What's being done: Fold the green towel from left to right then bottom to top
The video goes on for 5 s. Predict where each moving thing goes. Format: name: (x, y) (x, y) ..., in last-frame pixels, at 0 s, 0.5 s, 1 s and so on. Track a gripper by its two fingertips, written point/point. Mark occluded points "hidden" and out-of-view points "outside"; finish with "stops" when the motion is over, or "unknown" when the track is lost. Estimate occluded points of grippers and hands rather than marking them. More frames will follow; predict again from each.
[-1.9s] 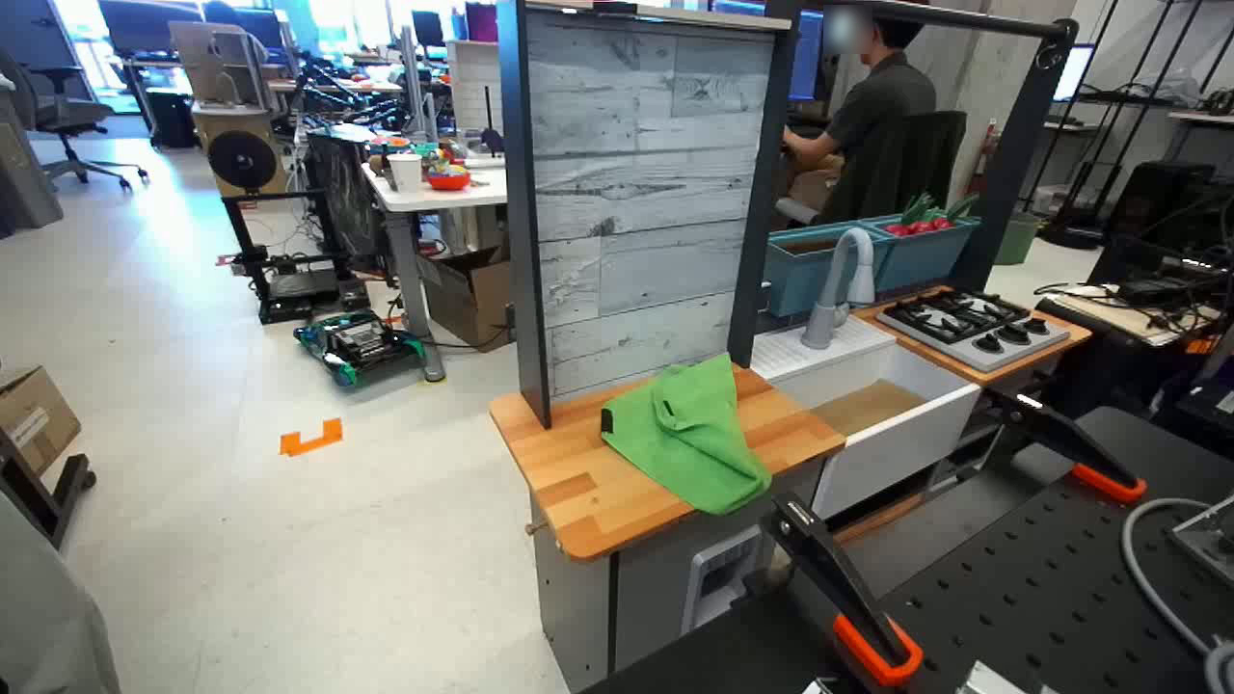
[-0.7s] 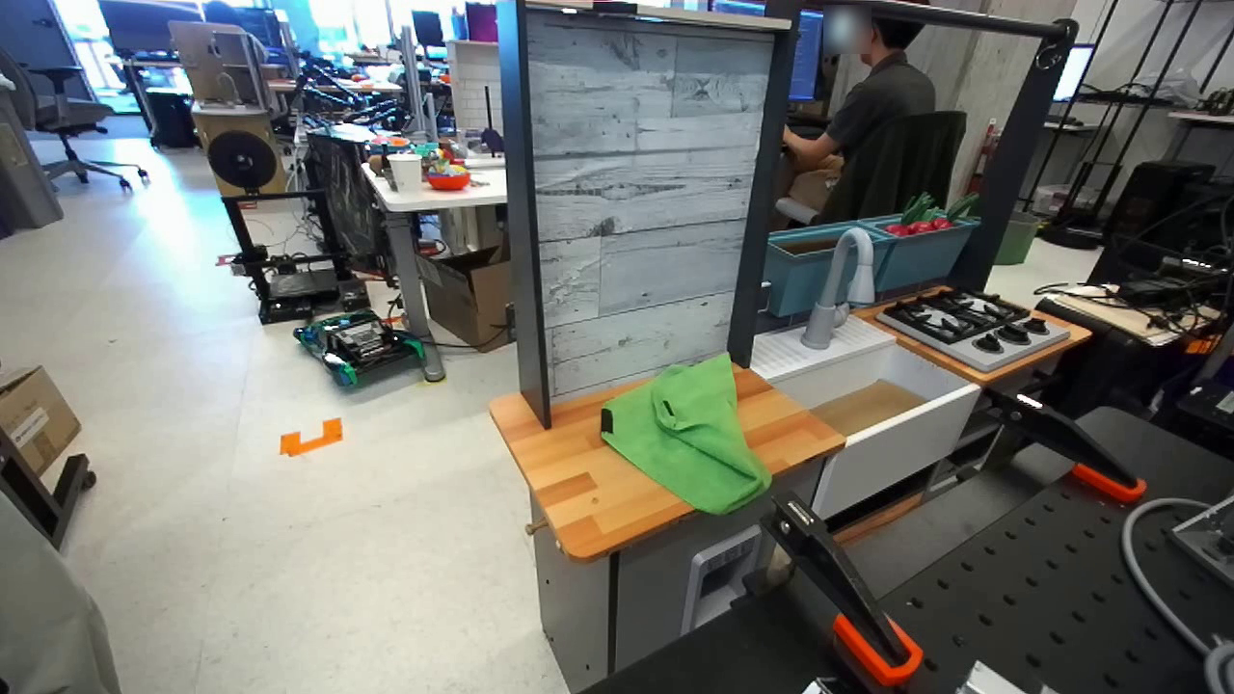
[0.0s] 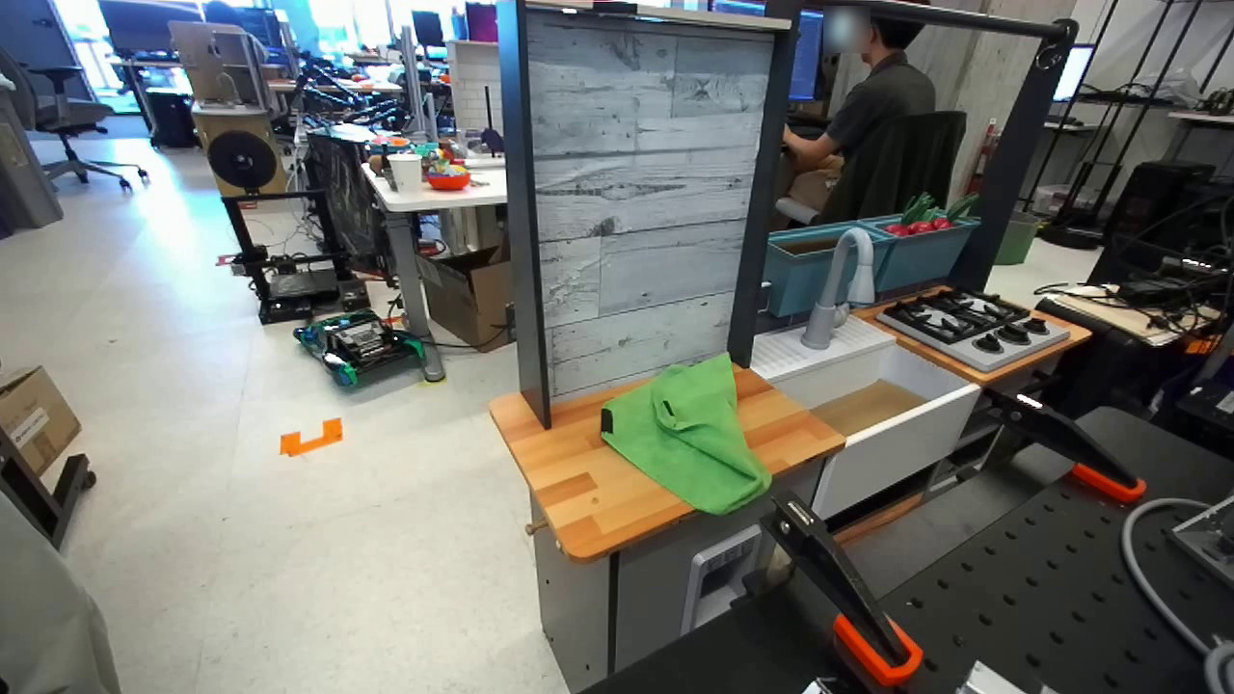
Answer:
gripper: outside (1007, 28)/(904, 48) (967, 54)/(865, 73) (967, 55)/(865, 74) (901, 117)/(802, 131) (782, 208)/(696, 209) (720, 279)/(640, 271) (681, 334)/(607, 318) (669, 380)/(599, 366) (658, 401)/(590, 391) (650, 418)/(583, 411)

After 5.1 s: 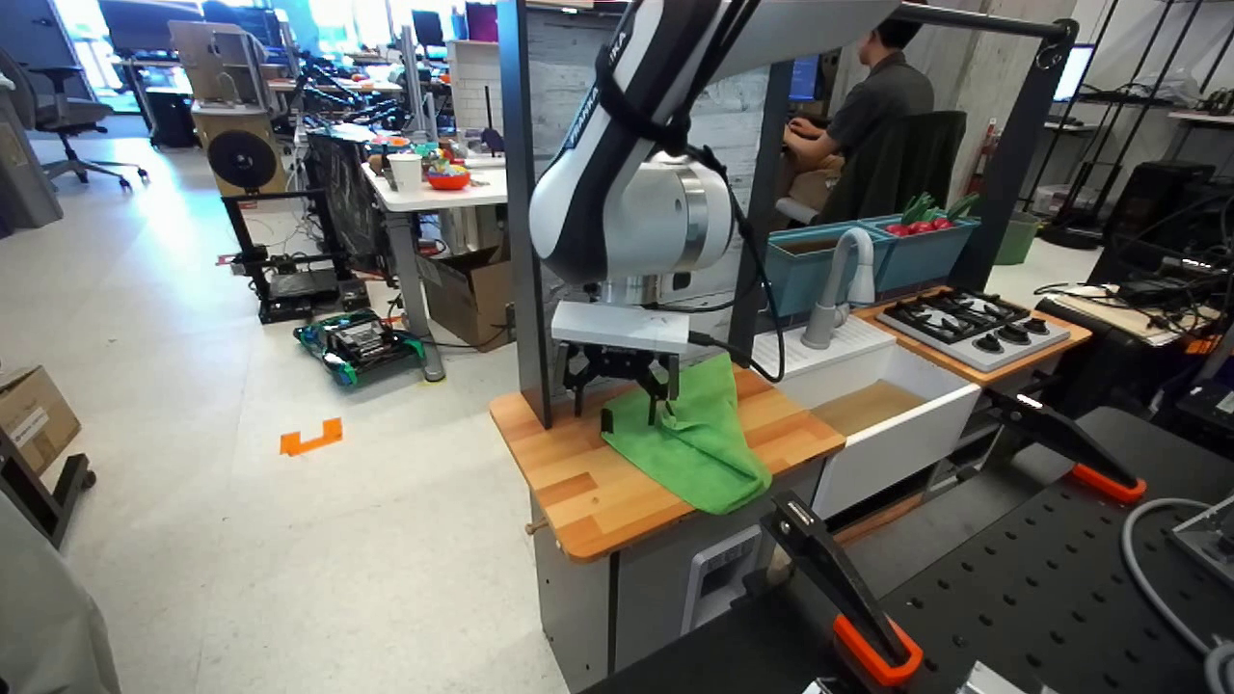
green towel: (690, 434) (688, 434) (684, 434) (683, 434) (683, 434) (686, 434) (692, 437) (702, 439) (713, 441) stops
gripper: (649, 421)/(583, 414) (641, 433)/(583, 431) (617, 427)/(595, 427) (607, 426)/(604, 426) (607, 422)/(604, 422) (618, 409)/(615, 409) (654, 402)/(651, 402) (712, 411)/(709, 411) (747, 423)/(744, 422) (754, 427)/(751, 427) (760, 427)/(732, 427)

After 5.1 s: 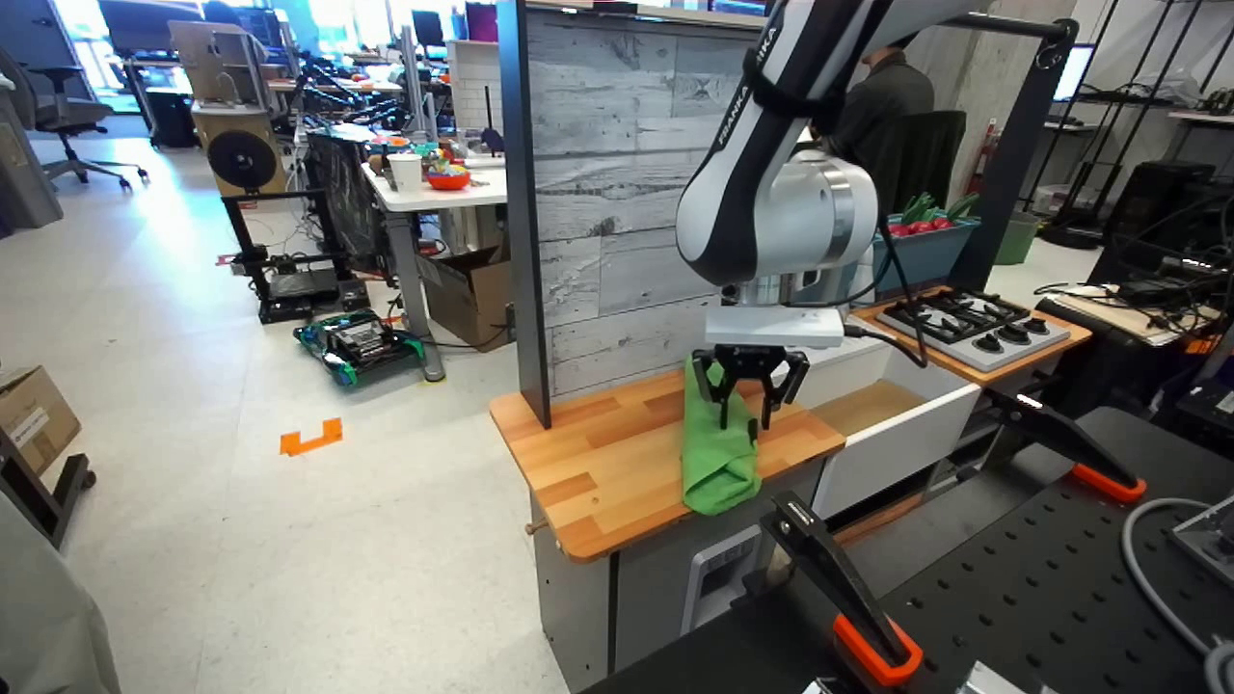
gripper: (763, 425)/(726, 425) (776, 416)/(709, 417) (774, 391)/(708, 396) (752, 379)/(690, 400) (712, 392)/(658, 428) (698, 423)/(649, 467) (709, 450)/(665, 498) (711, 472)/(678, 515) (700, 485)/(690, 498) (700, 483)/(699, 484) (690, 459)/(689, 460)

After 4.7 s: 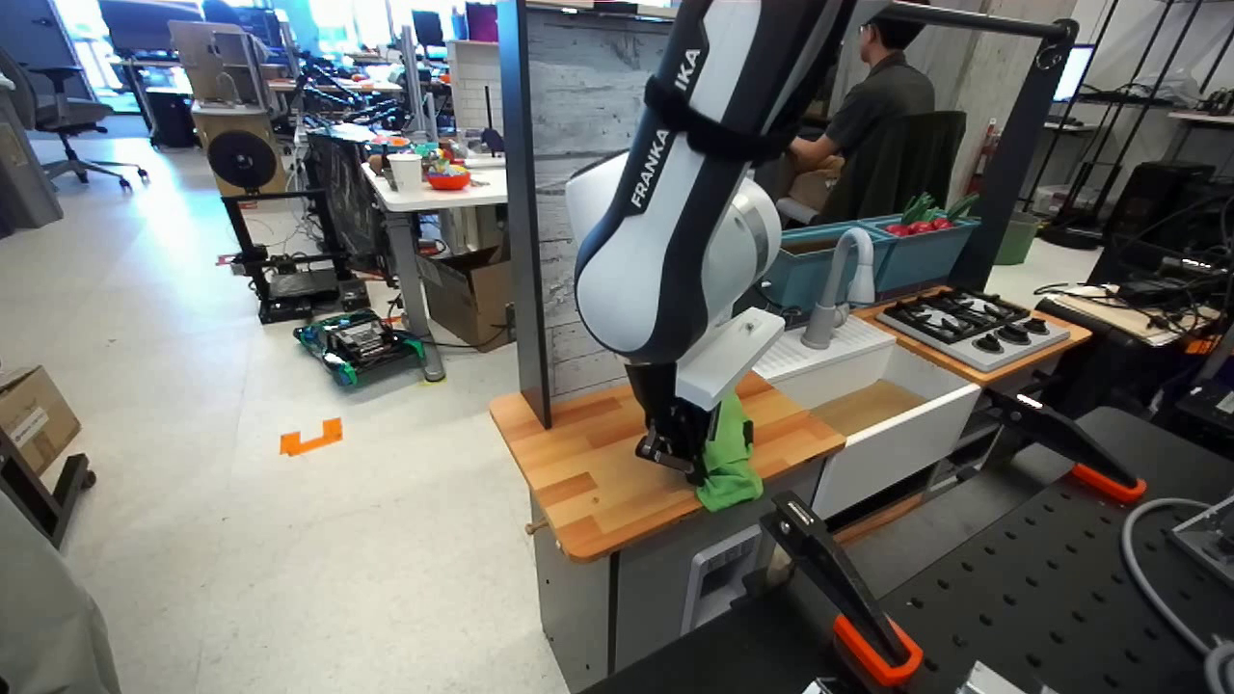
green towel: (721, 438) (710, 421) (718, 400) (727, 378) (734, 359) (730, 363) (727, 378) (723, 392) (717, 395) (709, 398) (697, 401)
gripper: (699, 478)/(698, 479) (685, 440)/(683, 441) (694, 378)/(693, 379) (736, 331)/(735, 332) (759, 315)/(758, 315) (755, 325)/(753, 326) (761, 354)/(759, 354) (746, 370)/(745, 371) (719, 382)/(717, 383) (716, 389)/(713, 390) (731, 379)/(699, 393)

